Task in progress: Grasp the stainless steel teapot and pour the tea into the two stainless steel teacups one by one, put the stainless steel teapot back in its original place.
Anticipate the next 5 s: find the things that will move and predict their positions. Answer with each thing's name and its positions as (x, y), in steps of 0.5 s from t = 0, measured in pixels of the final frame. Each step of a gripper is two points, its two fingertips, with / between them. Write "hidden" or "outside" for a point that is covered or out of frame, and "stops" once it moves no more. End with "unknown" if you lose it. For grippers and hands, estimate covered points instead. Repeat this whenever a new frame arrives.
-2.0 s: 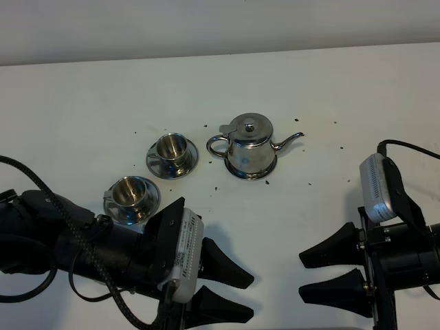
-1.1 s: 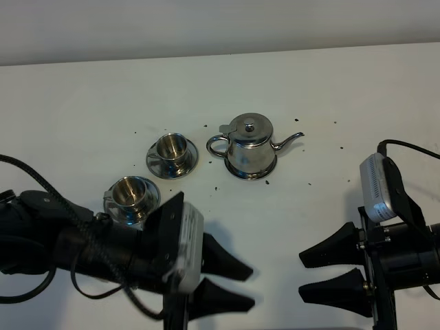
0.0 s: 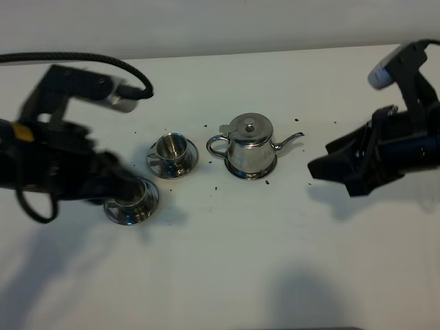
left gripper: (140, 181)/(135, 197) (70, 263)/(65, 279) (15, 290)/(12, 307) outside outside outside outside outside outside outside outside
right gripper: (326, 147)/(308, 166) (301, 141)/(283, 164) (293, 144)/(276, 169) (292, 146)/(275, 171) (291, 145)/(274, 170) (291, 144)/(274, 168) (290, 139)/(272, 163) (280, 125)/(262, 148) (236, 94)/(220, 118) (219, 91)/(211, 111) (195, 108)/(195, 128)

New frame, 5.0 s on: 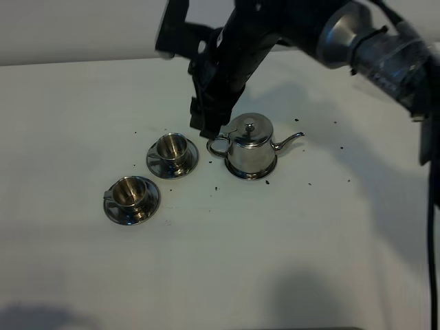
right gripper: (195, 108)/(195, 128) (204, 132)/(208, 148) (206, 140)/(211, 156) (205, 152)/(210, 167) (203, 164)/(208, 179) (205, 169)/(213, 184) (206, 169)/(215, 185) (215, 177)/(233, 194) (220, 179)/(239, 198) (226, 182)/(245, 201) (249, 152)/(233, 179)

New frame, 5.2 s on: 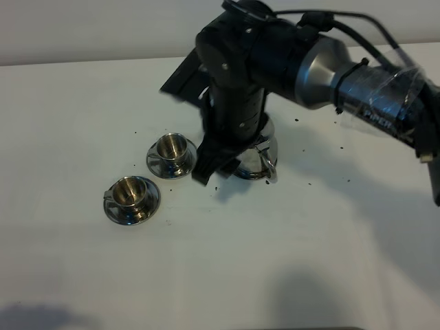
stainless steel teapot: (253, 144) (253, 144) (253, 144) (253, 144) (253, 144) (252, 140) (249, 133) (245, 125) (231, 123) (214, 126) (209, 125)
right gripper: (257, 142)/(228, 172) (285, 129)/(252, 150) (283, 145)/(249, 162) (282, 156)/(249, 167) (285, 158)/(255, 171) (277, 161)/(266, 169) (276, 153)/(267, 161) (276, 144)/(267, 151) (266, 137)/(260, 145) (249, 130)/(247, 139) (243, 120)/(244, 129)

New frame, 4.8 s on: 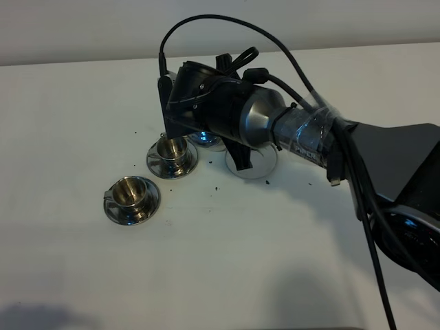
stainless steel teapot: (210, 126) (208, 124) (207, 121) (207, 117) (208, 114) (208, 113) (204, 113) (200, 114) (195, 116) (183, 121) (185, 140)
right gripper: (243, 126)/(243, 135) (243, 113)/(245, 122) (244, 101)/(248, 110) (246, 92)/(252, 100) (245, 84)/(253, 93) (244, 79)/(252, 88) (241, 85)/(248, 94) (236, 96)/(240, 105) (230, 107)/(233, 116) (225, 125)/(222, 134) (230, 152)/(223, 161)

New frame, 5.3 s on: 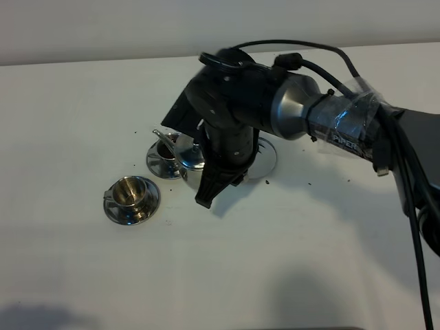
stainless steel teapot: (199, 162) (197, 162) (193, 161) (179, 169) (174, 170) (171, 169) (168, 167) (164, 164) (164, 161) (165, 157) (166, 151)
right gripper: (242, 175)/(234, 183) (240, 176)/(232, 184) (242, 171)/(236, 180) (221, 170)/(220, 179) (212, 162)/(215, 173) (209, 152)/(213, 164) (205, 142)/(212, 155) (203, 134)/(210, 147) (200, 128)/(208, 141) (196, 121)/(206, 134) (192, 110)/(204, 122)

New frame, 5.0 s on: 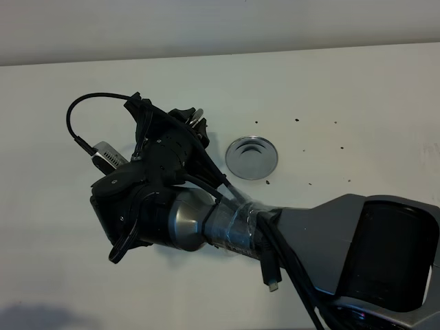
stainless steel teapot: (166, 151) (164, 150) (161, 148) (160, 153) (160, 162) (157, 165) (153, 174) (157, 180) (171, 174) (215, 141) (247, 115)
right gripper: (192, 110)/(204, 122) (190, 108)/(202, 120) (187, 106)/(199, 117) (187, 112)/(199, 124) (192, 126)/(202, 139) (196, 144)/(200, 156) (200, 178)/(199, 189) (211, 196)/(206, 207) (223, 191)/(218, 203) (263, 159)/(256, 168) (292, 135)/(284, 141)

